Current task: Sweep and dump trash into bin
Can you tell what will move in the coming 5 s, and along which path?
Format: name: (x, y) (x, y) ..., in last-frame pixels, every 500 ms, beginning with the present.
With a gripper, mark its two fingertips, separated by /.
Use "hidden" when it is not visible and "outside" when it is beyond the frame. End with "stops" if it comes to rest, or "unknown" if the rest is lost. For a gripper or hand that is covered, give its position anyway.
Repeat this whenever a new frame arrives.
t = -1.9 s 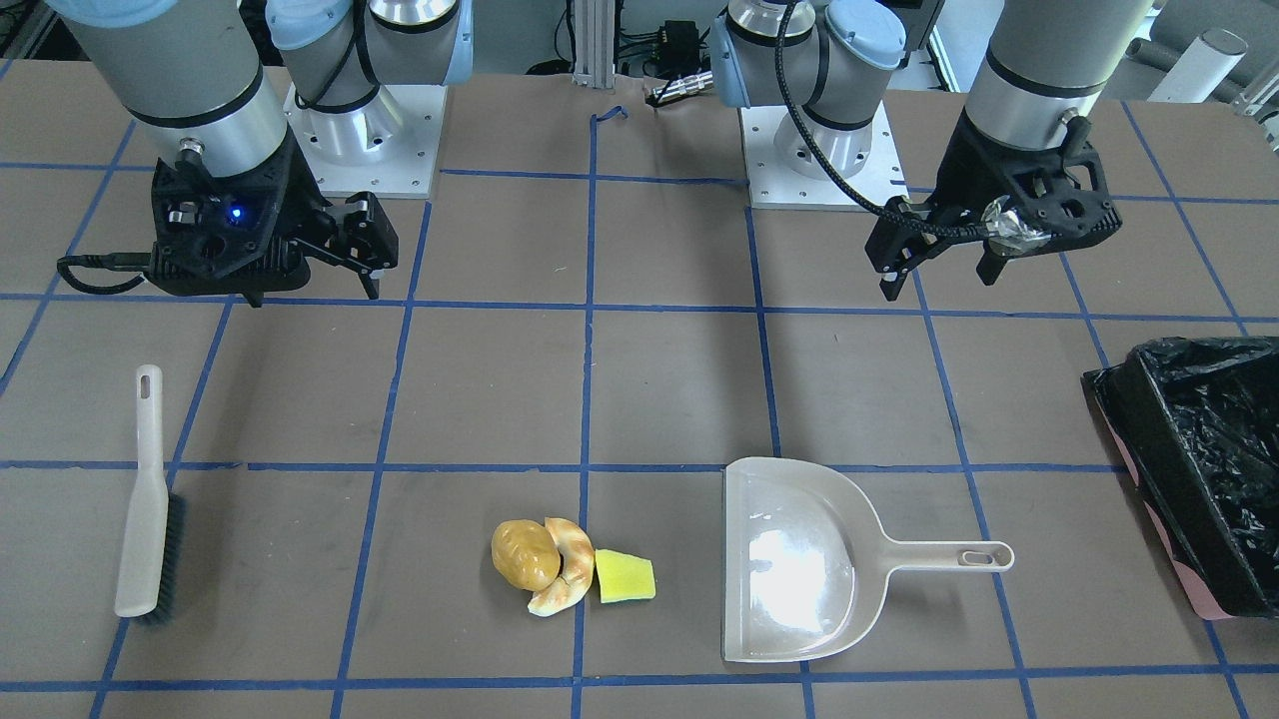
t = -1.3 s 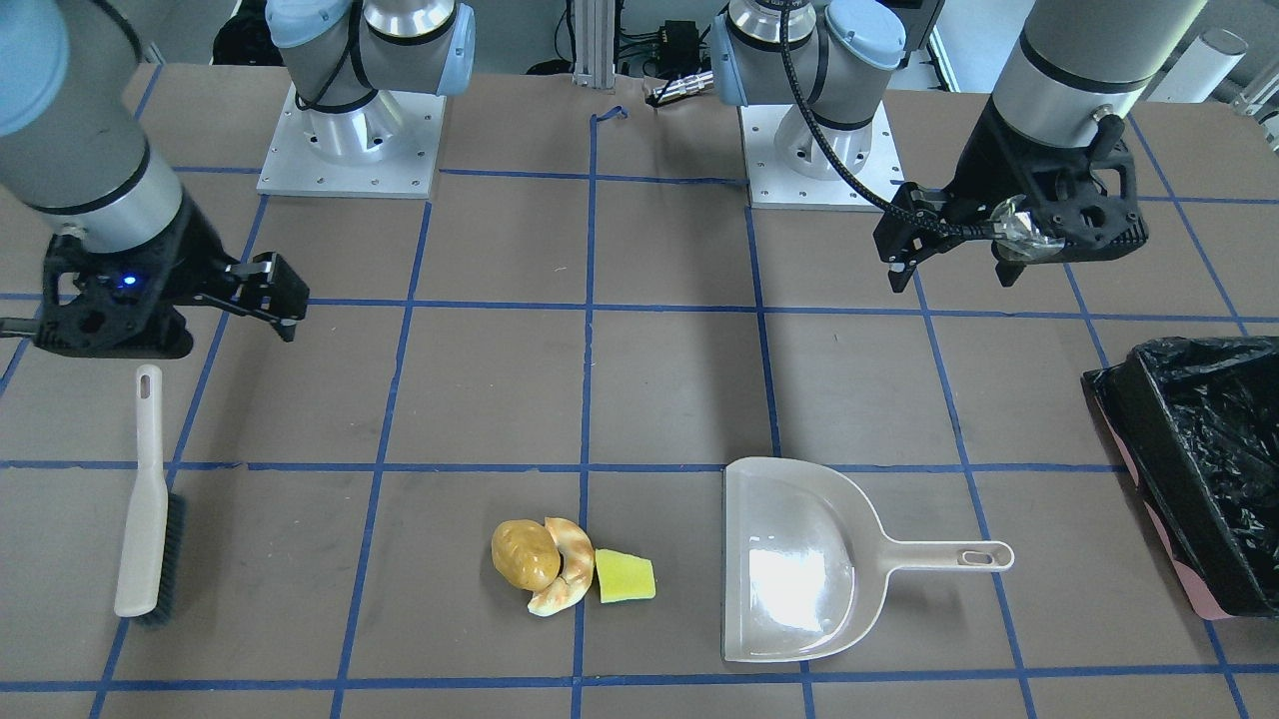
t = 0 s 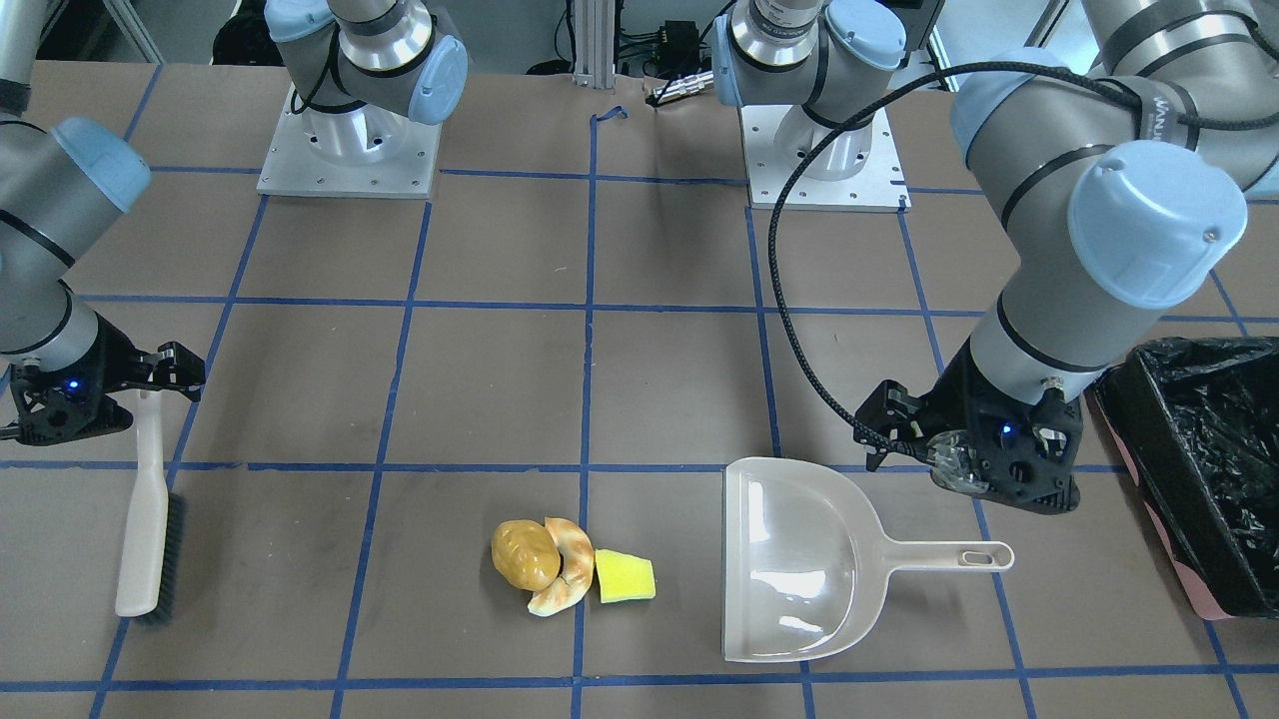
white hand brush: (148, 507) (149, 509) (176, 520) (218, 539) (268, 555) (383, 551) (410, 545) (436, 539) stops
white dustpan: (827, 559) (827, 559) (827, 559) (827, 559) (827, 559) (827, 559) (827, 559) (827, 560) (823, 570) (819, 580) (816, 588)
robot's left gripper: (969, 488)/(872, 464) (983, 571)/(893, 514) (978, 601)/(903, 529) (984, 612)/(937, 534) (958, 600)/(927, 525) (943, 598)/(920, 520) (943, 599)/(923, 521) (938, 594)/(921, 524) (931, 577)/(924, 549) (927, 587)/(920, 559) (925, 591)/(918, 563)
robot's right gripper: (195, 395)/(115, 410) (173, 401)/(132, 409) (140, 403)/(115, 407) (178, 381)/(151, 381) (314, 424)/(288, 420) (432, 424)/(409, 419) (471, 415)/(448, 410) (480, 414)/(458, 409) stops

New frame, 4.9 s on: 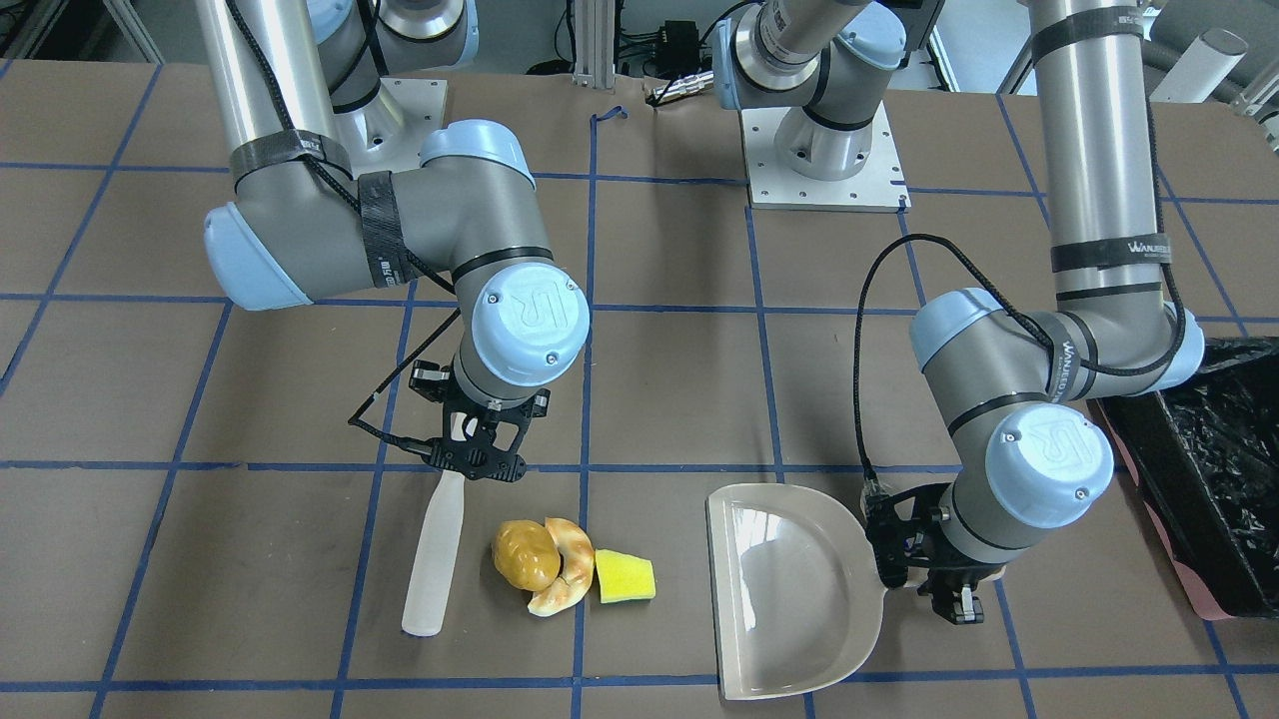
white hand brush: (436, 535) (438, 535) (452, 537) (491, 542) (529, 547) (568, 551) (607, 549) (642, 546) (672, 542) (700, 537) (728, 531)
golden-brown potato: (524, 553) (524, 553) (533, 555) (560, 561) (588, 567) (618, 572) (655, 575) (690, 572) (718, 571) (745, 569) (772, 565)
curved croissant: (567, 567) (567, 567) (575, 570) (599, 579) (622, 589) (648, 598) (678, 608) (713, 608) (739, 607) (764, 609) (788, 612)
yellow sponge: (624, 577) (624, 577) (630, 583) (648, 599) (666, 615) (684, 633) (700, 656) (716, 669) (724, 672) (735, 670) (749, 666)
robot's right gripper: (480, 408)/(458, 402) (485, 411)/(463, 406) (488, 412)/(467, 406) (526, 419)/(505, 413) (572, 430)/(551, 425) (605, 443)/(585, 438) (636, 444)/(615, 440) (665, 438)/(644, 436) (689, 432)/(669, 431) (720, 425)/(699, 424) (755, 418)/(734, 417)

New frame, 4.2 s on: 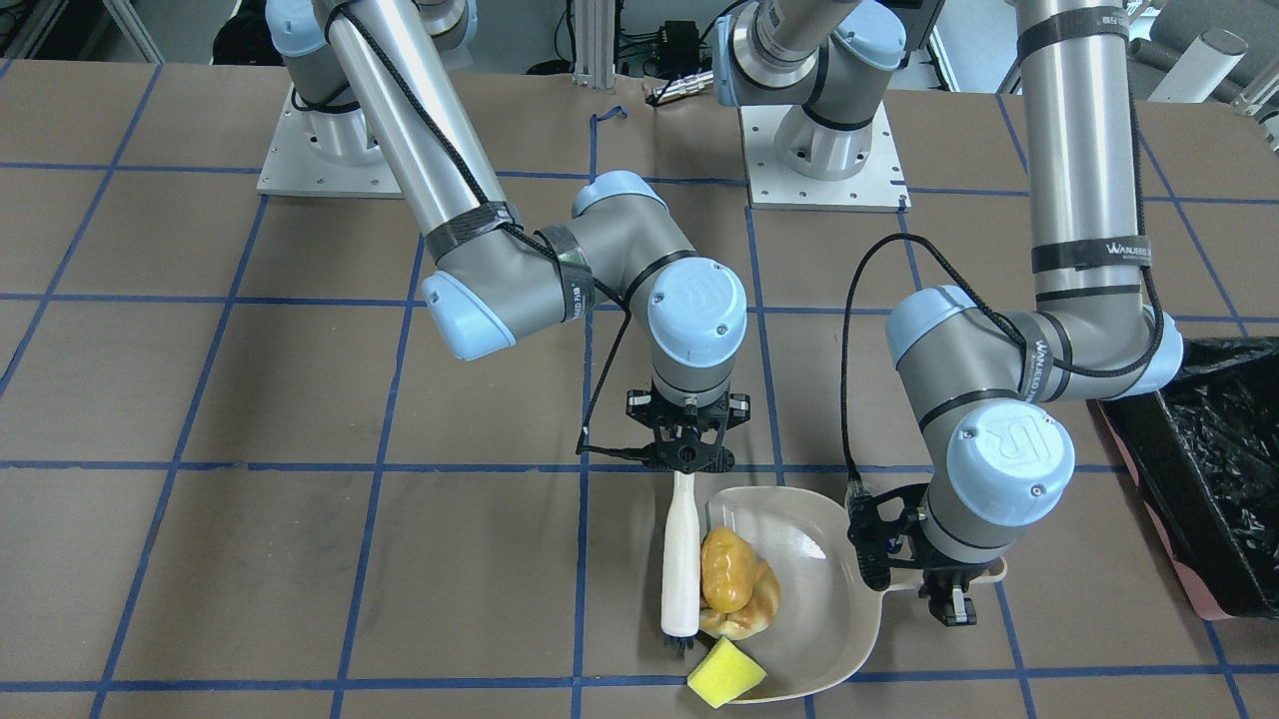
white hand brush: (681, 541) (709, 535) (737, 529) (721, 519) (648, 508) (488, 517) (328, 525) (213, 529) (190, 520) (168, 512) (152, 506)
white dustpan: (815, 589) (815, 590) (815, 591) (815, 592) (817, 593) (835, 592) (853, 590) (906, 567) (1029, 498) (1153, 430) (1243, 379)
golden-brown potato: (727, 571) (755, 567) (782, 563) (791, 561) (785, 559) (804, 554) (823, 550) (881, 526) (1021, 461) (1161, 397) (1263, 350)
curved croissant: (747, 607) (772, 610) (797, 614) (805, 616) (799, 617) (817, 616) (835, 614) (890, 590) (1019, 521) (1148, 451) (1243, 399)
yellow sponge: (725, 673) (740, 669) (754, 665) (761, 662) (763, 659) (781, 660) (799, 661) (857, 638) (998, 567) (1138, 496) (1241, 443)
robot's left gripper: (925, 593)/(918, 565) (926, 594)/(918, 565) (926, 594)/(919, 565) (925, 595)/(917, 566) (926, 595)/(918, 566) (926, 593)/(918, 565) (943, 592)/(934, 562) (1024, 581)/(1013, 549) (1142, 548)/(1131, 515) outside/(1272, 455) outside
robot's right gripper: (697, 430)/(676, 429) (730, 423)/(709, 422) (767, 416)/(746, 415) (764, 411)/(743, 409) (685, 394)/(664, 389) (547, 400)/(524, 394) (381, 412)/(359, 406) (237, 419)/(213, 417) (187, 396)/(163, 395) stops

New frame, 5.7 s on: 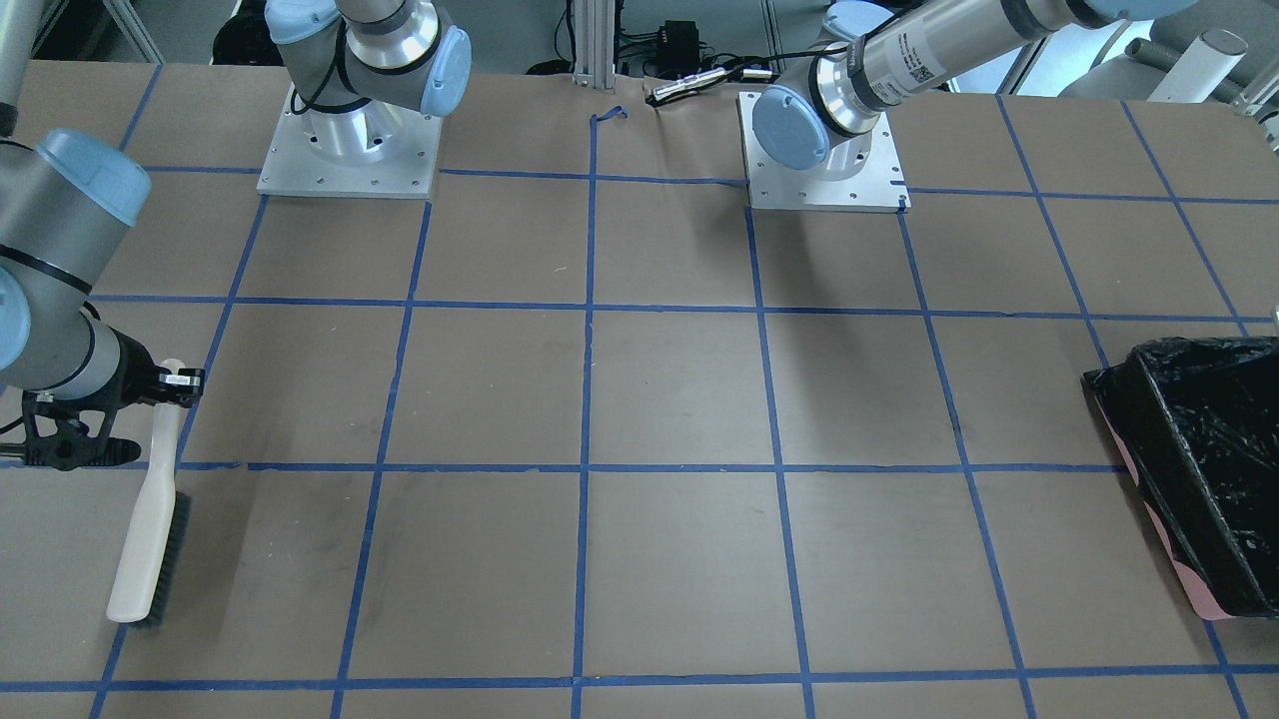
white dustpan: hidden hidden hidden hidden hidden hidden hidden (995, 499) (940, 554) (889, 595) (871, 591)
robot's left gripper: outside outside outside outside outside outside outside (1212, 471)/(1197, 438) (1053, 580)/(1042, 547) (975, 629)/(968, 598) (963, 611)/(955, 581)
robot's right gripper: (188, 399)/(164, 399) (189, 402)/(165, 401) (188, 404)/(161, 403) (194, 404)/(137, 403) (157, 346)/(59, 342) (124, 243)/(11, 235) (264, 234)/(152, 227) (357, 223)/(248, 226) (360, 235)/(250, 239) stops

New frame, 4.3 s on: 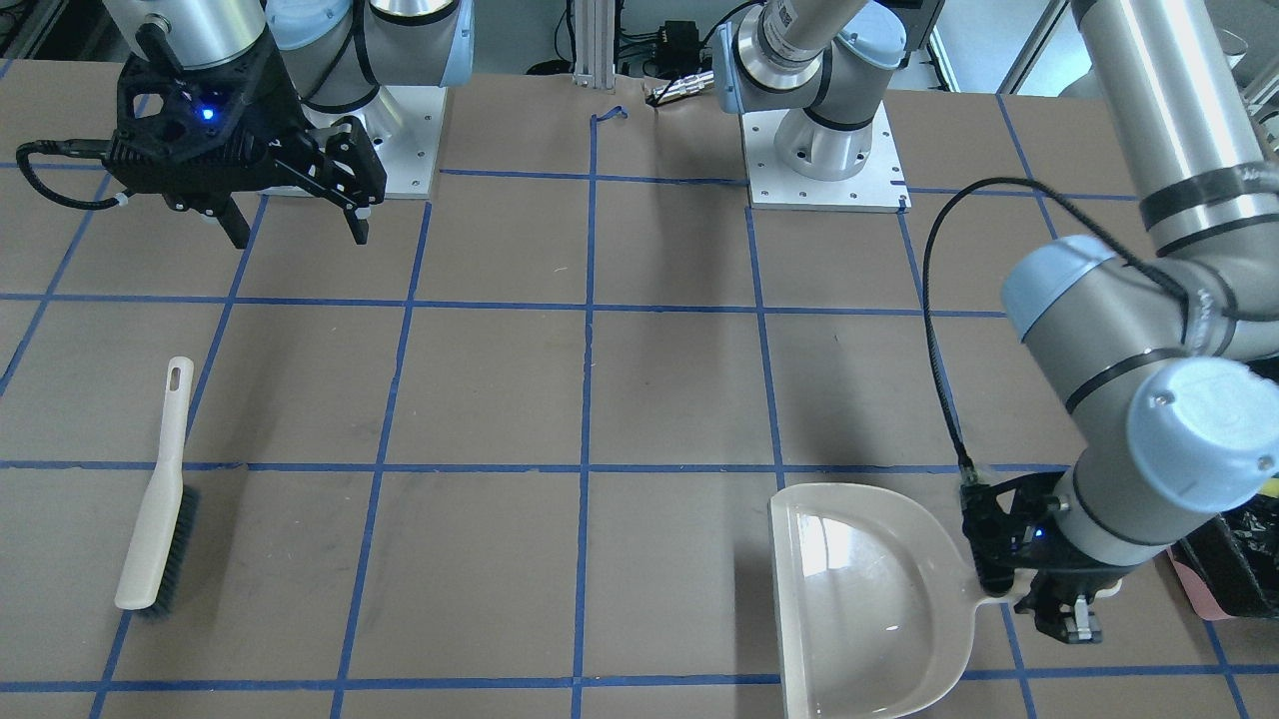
white dustpan: (895, 597) (878, 593) (860, 588) (842, 583) stops
robot's left gripper: (995, 625)/(987, 593) (967, 622)/(960, 591) (957, 591)/(949, 561) (956, 583)/(948, 553) (957, 586)/(945, 543) (983, 604)/(958, 527) (994, 507)/(961, 425) (970, 415)/(923, 326) (941, 410)/(883, 324) (925, 404)/(843, 341) (885, 361)/(788, 321)

